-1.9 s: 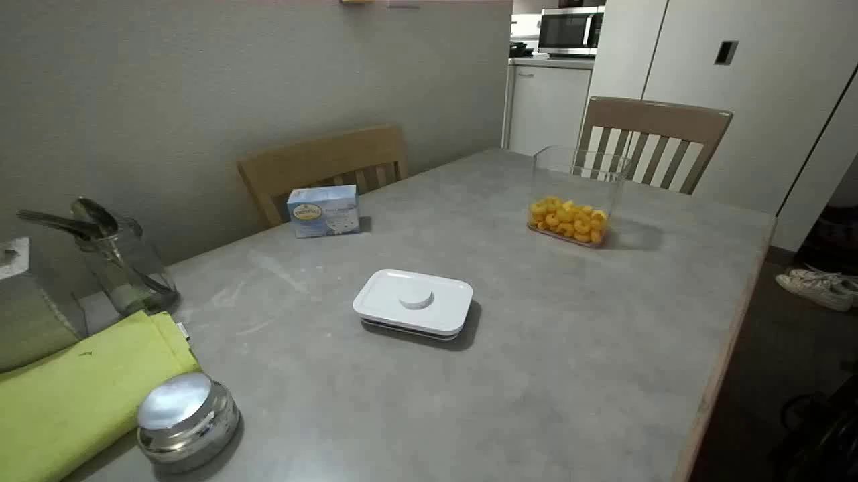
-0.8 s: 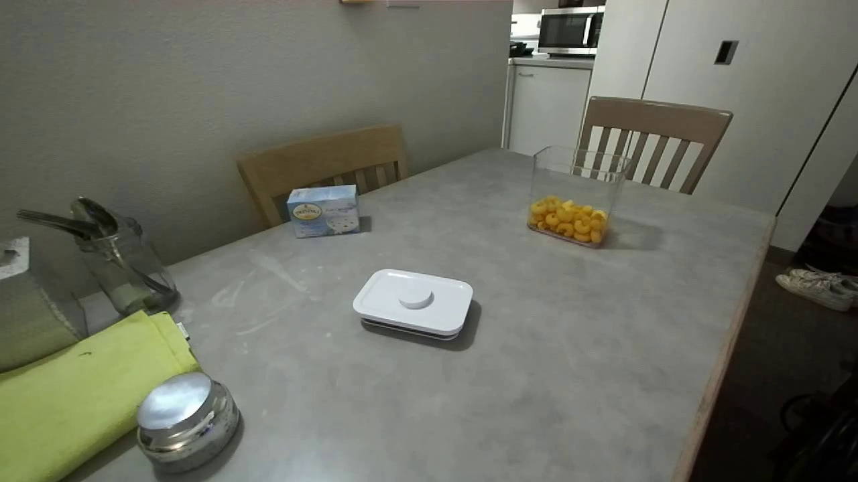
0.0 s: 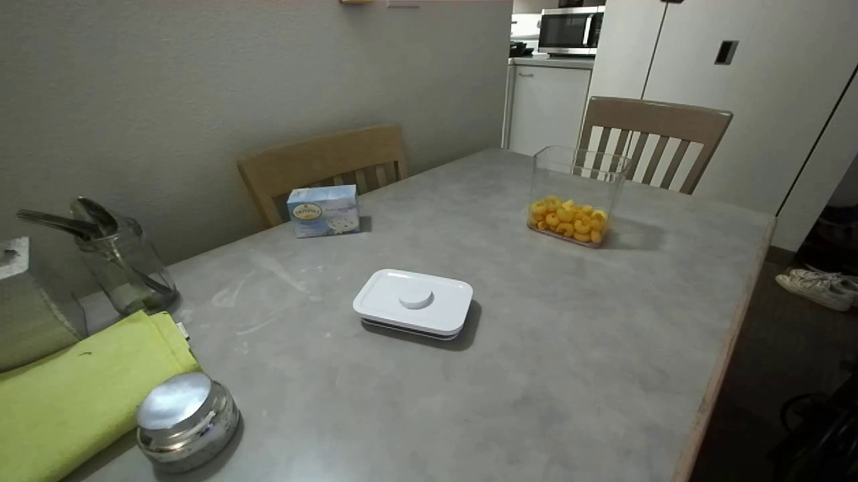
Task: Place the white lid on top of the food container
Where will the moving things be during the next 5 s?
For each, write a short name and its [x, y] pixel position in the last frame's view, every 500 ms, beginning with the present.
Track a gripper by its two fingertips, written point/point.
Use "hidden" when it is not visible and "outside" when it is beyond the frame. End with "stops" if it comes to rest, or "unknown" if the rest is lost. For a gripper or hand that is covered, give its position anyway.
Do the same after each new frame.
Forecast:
gripper: [671, 0]/outside [654, 9]/outside [623, 29]/[651, 11] [544, 86]/[573, 78] [510, 103]/[540, 95] [502, 111]/[527, 104] [467, 135]/[476, 139] [442, 150]/[448, 158] [437, 166]/[439, 175] [407, 220]/[405, 235] [403, 224]/[402, 239]

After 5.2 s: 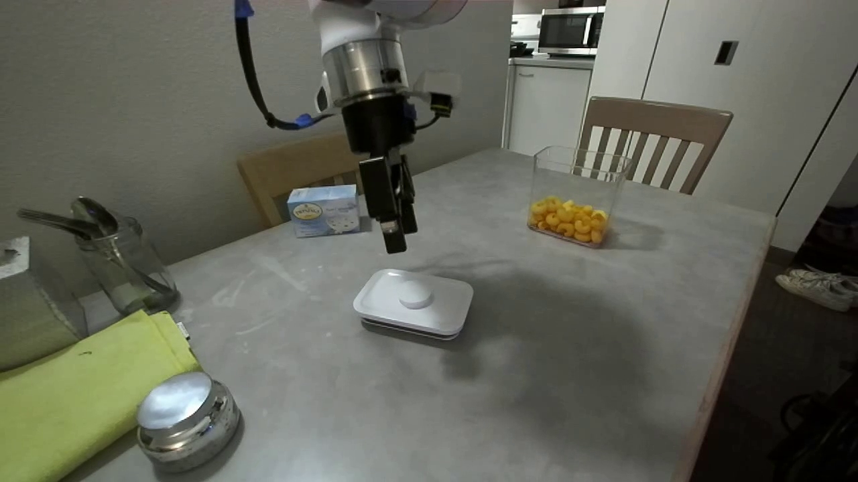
gripper: [409, 233]/[399, 250] [419, 261]/[384, 289] [448, 270]/[407, 301] [414, 257]/[378, 281] [404, 253]/[373, 274] [402, 270]/[376, 294] [426, 280]/[403, 305] [440, 280]/[416, 306] stops

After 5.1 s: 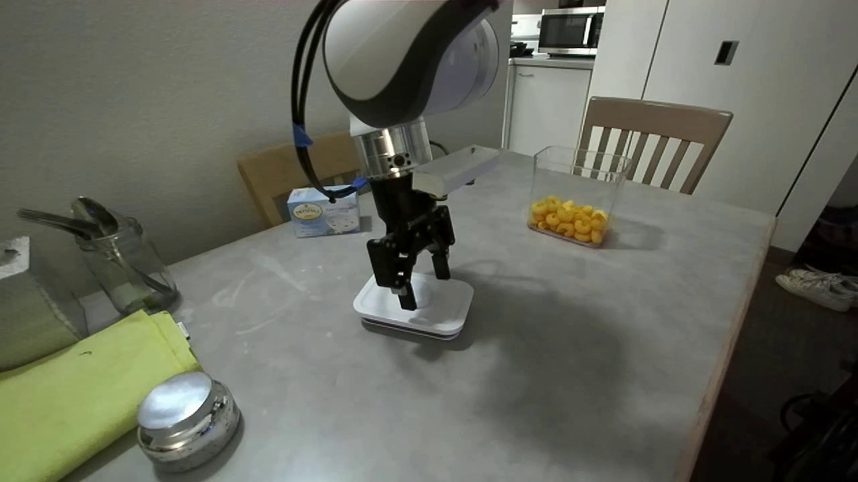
white rectangular lid: [413, 304] [413, 304] [413, 304] [413, 304] [413, 304] [413, 304] [413, 304] [411, 307] [409, 309] [403, 291] [394, 260]
gripper: [441, 278]/[411, 306] [442, 283]/[415, 308] [442, 277]/[417, 303] [438, 266]/[413, 291] [428, 268]/[402, 294] [421, 277]/[396, 303] [419, 280]/[393, 307] [418, 284]/[395, 308] [416, 288]/[397, 307] [415, 287]/[396, 306] [403, 260]/[382, 277]

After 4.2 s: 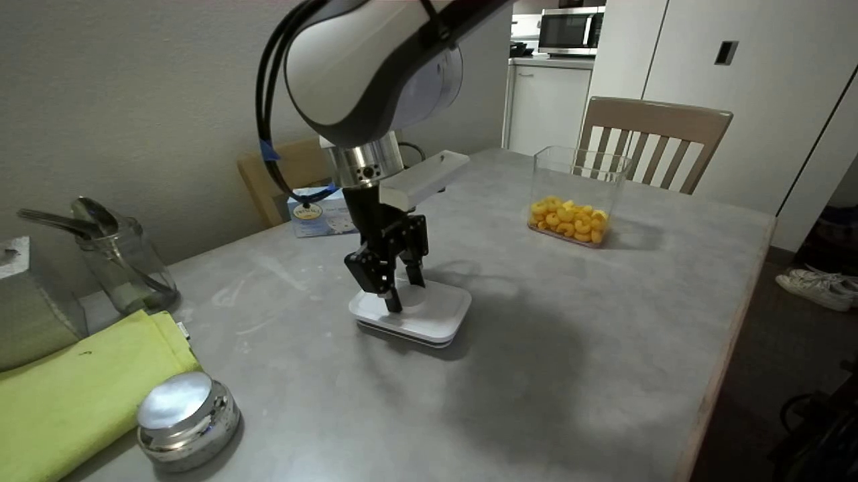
white rectangular lid: [409, 309] [400, 278] [391, 247] [387, 218] [426, 194] [510, 164] [556, 154] [602, 144] [633, 133] [555, 123] [587, 139]
gripper: [416, 288]/[397, 308] [412, 280]/[392, 299] [396, 241]/[374, 257] [395, 198]/[373, 213] [429, 175]/[409, 191] [515, 143]/[495, 164] [584, 125]/[562, 149] [653, 119]/[628, 142] [631, 109]/[607, 130] [553, 97]/[531, 120] [591, 118]/[572, 136]

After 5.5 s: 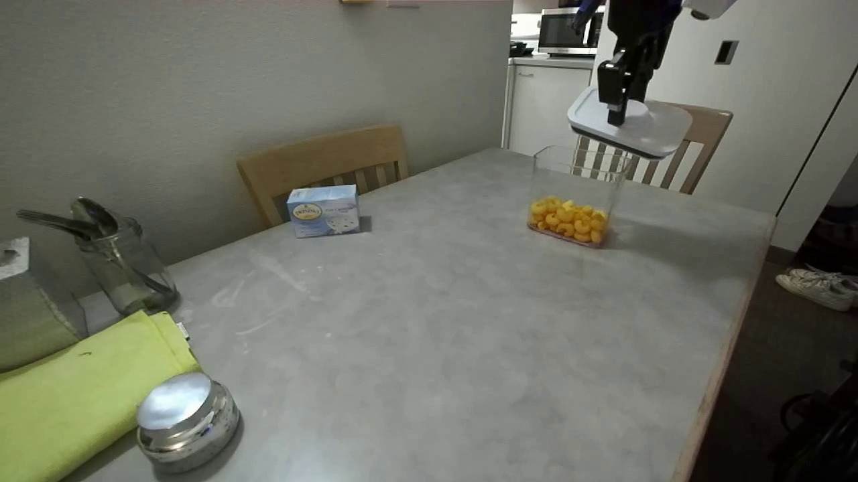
white rectangular lid: [629, 123] [627, 113] [607, 120] [587, 128] [580, 132] [580, 139] [585, 151] [596, 159] [616, 163] [634, 167] [628, 165]
clear container of yellow snacks: [575, 197] [575, 197] [575, 197] [575, 197] [575, 197] [576, 199] [578, 204] [587, 209] [605, 214] [621, 218] [619, 217]
gripper: [632, 104]/[615, 121] [633, 96]/[621, 109] [614, 97]/[603, 107] [594, 114]/[582, 121] [589, 114]/[576, 121] [583, 130]/[570, 136] [585, 139]/[572, 143] [601, 153]/[585, 155] [615, 161]/[594, 162] [640, 151]/[618, 157] [634, 146]/[613, 153]

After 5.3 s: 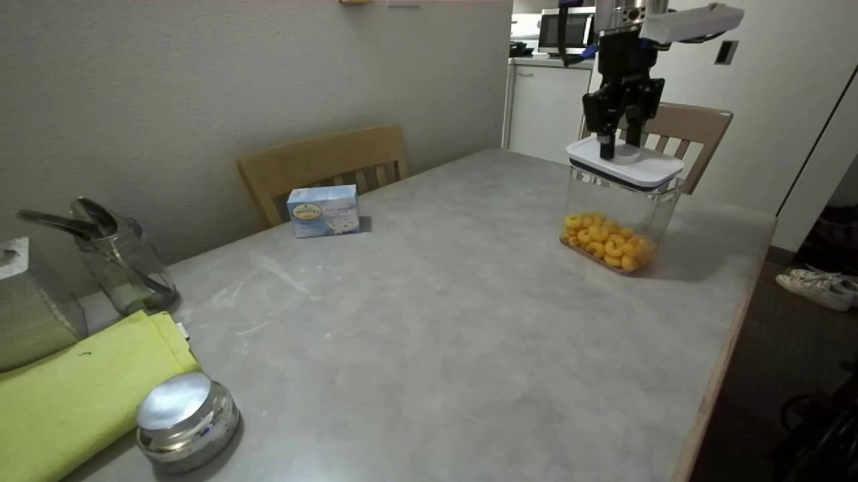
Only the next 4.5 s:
white rectangular lid: [625, 163] [619, 169] [617, 170] [615, 171] [608, 179] [603, 188] [603, 195] stops
clear container of yellow snacks: [618, 217] [615, 218] [614, 220] [612, 221] [601, 229] [594, 237] stops
gripper: [630, 149]/[608, 157] [625, 153]/[602, 160] [624, 154]/[599, 161] [624, 155]/[598, 161] [613, 165]/[586, 168] [613, 178]/[584, 178] [618, 180]/[578, 180] [627, 154]/[575, 159] [620, 160]/[592, 164] [615, 179]/[615, 179]

